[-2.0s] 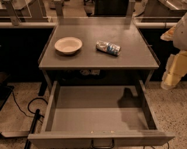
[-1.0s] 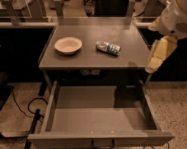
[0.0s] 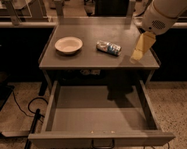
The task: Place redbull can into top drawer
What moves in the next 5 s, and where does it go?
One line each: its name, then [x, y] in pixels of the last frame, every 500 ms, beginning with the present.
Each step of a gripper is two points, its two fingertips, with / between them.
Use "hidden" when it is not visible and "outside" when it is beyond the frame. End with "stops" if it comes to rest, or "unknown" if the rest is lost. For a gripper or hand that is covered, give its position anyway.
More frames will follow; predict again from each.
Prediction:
robot gripper: [134, 61]/[140, 26] [125, 56]/[133, 26] [119, 56]/[126, 27] [111, 54]/[119, 29] [107, 52]/[114, 30] [109, 54]/[116, 34] [110, 56]/[117, 37] [106, 56]/[113, 38] [104, 58]/[112, 40] [104, 60]/[111, 42] [104, 61]/[111, 43]

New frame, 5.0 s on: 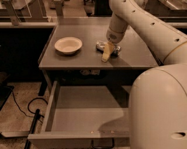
silver and blue Red Bull can: [108, 48] [106, 50] [107, 48] [109, 48] [110, 49] [110, 51] [112, 57] [114, 65] [112, 75] [106, 87] [101, 96]
robot gripper: [104, 61]/[111, 43] [105, 58]/[110, 45] [108, 54]/[110, 47] [109, 55]/[112, 47] [110, 57]/[114, 48] [111, 58]/[114, 49] [112, 66]/[116, 56] [113, 73]/[118, 63] [112, 84]/[117, 73] [105, 95]/[110, 86] [101, 104]/[105, 95]

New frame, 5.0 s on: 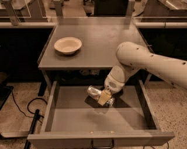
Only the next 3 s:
silver and blue Red Bull can: [101, 96] [98, 102] [96, 106] [97, 111] [97, 114] stops
robot gripper: [101, 104]/[105, 95] [98, 110]/[102, 101] [96, 113]/[101, 105] [97, 118]/[101, 110] [97, 121]/[102, 113] [97, 121]/[102, 113] [96, 122]/[103, 113]

